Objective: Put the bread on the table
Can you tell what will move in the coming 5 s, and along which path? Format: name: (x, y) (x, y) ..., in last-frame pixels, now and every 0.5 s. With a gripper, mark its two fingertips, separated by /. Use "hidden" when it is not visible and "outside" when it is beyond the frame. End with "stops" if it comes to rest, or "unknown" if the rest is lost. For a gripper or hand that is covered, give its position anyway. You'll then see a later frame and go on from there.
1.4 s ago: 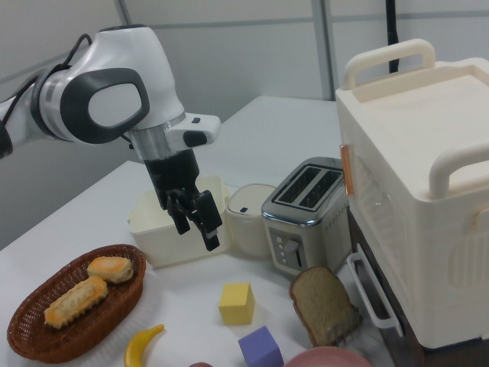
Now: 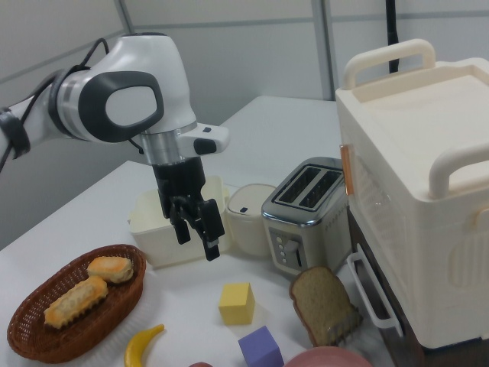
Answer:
gripper: (214, 258)/(187, 243) (216, 256)/(189, 242) (212, 254)/(185, 239) (203, 262)/(176, 243) (165, 252)/(140, 234) (113, 254)/(94, 237) (84, 271)/(65, 255) (76, 282)/(59, 266) (80, 290)/(62, 276) (88, 300)/(71, 286) (89, 302)/(73, 288)

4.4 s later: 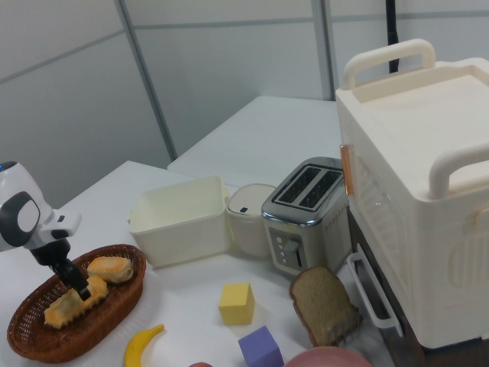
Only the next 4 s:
long golden pastry bread: (76, 302) (76, 303) (77, 303) (78, 303) (85, 270) (124, 266) (163, 262) (183, 269) (200, 277)
gripper: (86, 297)/(69, 283) (89, 301)/(73, 288) (90, 304)/(76, 294) (86, 301)/(83, 298) (91, 267)/(89, 264) (143, 258)/(141, 255) (174, 259)/(171, 256) (184, 263)/(172, 246) (192, 264)/(180, 245)

